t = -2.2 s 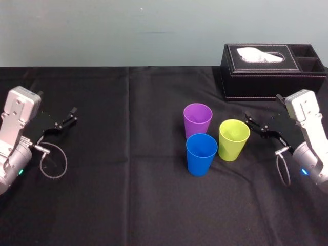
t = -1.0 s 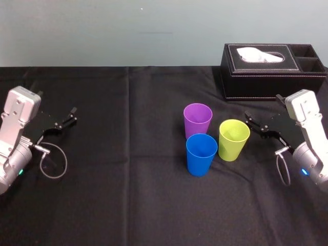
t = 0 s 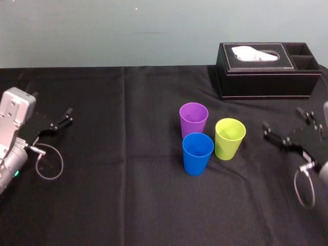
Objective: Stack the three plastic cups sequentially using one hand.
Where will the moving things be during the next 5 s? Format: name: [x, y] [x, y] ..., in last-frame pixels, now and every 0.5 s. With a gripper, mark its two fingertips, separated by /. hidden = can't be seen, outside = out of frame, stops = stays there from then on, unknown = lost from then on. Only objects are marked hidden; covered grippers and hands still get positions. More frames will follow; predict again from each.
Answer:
lime green plastic cup: [229, 138] [232, 139] [233, 139] [232, 139] [231, 138] [231, 138] [232, 138] [237, 119] [229, 110] [216, 103] [204, 96]
robot's right gripper: [268, 125]/[299, 114] [249, 157]/[278, 143] [232, 152]/[259, 140] [222, 145]/[248, 133] [217, 136]/[243, 126] [213, 134]/[238, 123] [215, 132]/[235, 124] [221, 116]/[241, 108] [211, 87]/[231, 78] [192, 86]/[210, 76] [188, 93]/[204, 82]

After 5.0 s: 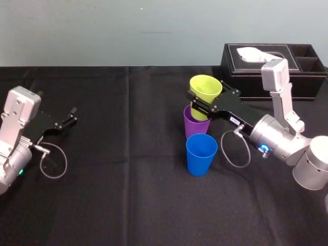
lime green plastic cup: [204, 96] [202, 98] [199, 104] [197, 106] [197, 112] [197, 118] stops
robot's right gripper: [188, 93]/[204, 82] [186, 94]/[202, 84] [183, 100]/[199, 89] [182, 103]/[198, 91] [180, 105]/[201, 90] [193, 96]/[216, 81] [227, 122]/[251, 104] [234, 167]/[254, 145] [213, 179]/[231, 156] [198, 172]/[216, 150] [188, 165]/[207, 143]

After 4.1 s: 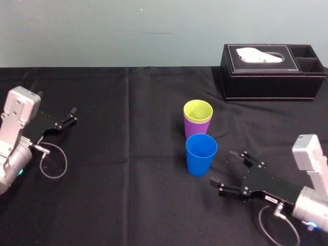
blue plastic cup: [201, 154] [200, 154] [199, 154] [199, 153] [199, 153] [200, 147] [200, 114] [200, 89] [198, 96] [197, 102] [197, 105]
robot's right gripper: [210, 179]/[227, 156] [196, 171]/[214, 149] [187, 164]/[206, 142] [186, 158]/[206, 137] [188, 156]/[204, 138] [187, 150]/[201, 134] [187, 112]/[201, 95] [187, 90]/[201, 74] [186, 96]/[200, 82] [185, 104]/[199, 90] [185, 107]/[198, 93]

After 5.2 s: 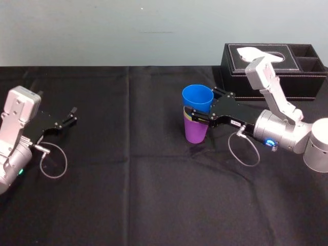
blue plastic cup: [197, 105] [197, 110] [198, 115] stops
robot's right gripper: [185, 107]/[199, 92] [184, 107]/[203, 88] [208, 88]/[235, 72] [227, 91]/[257, 79] [225, 108]/[254, 96] stops

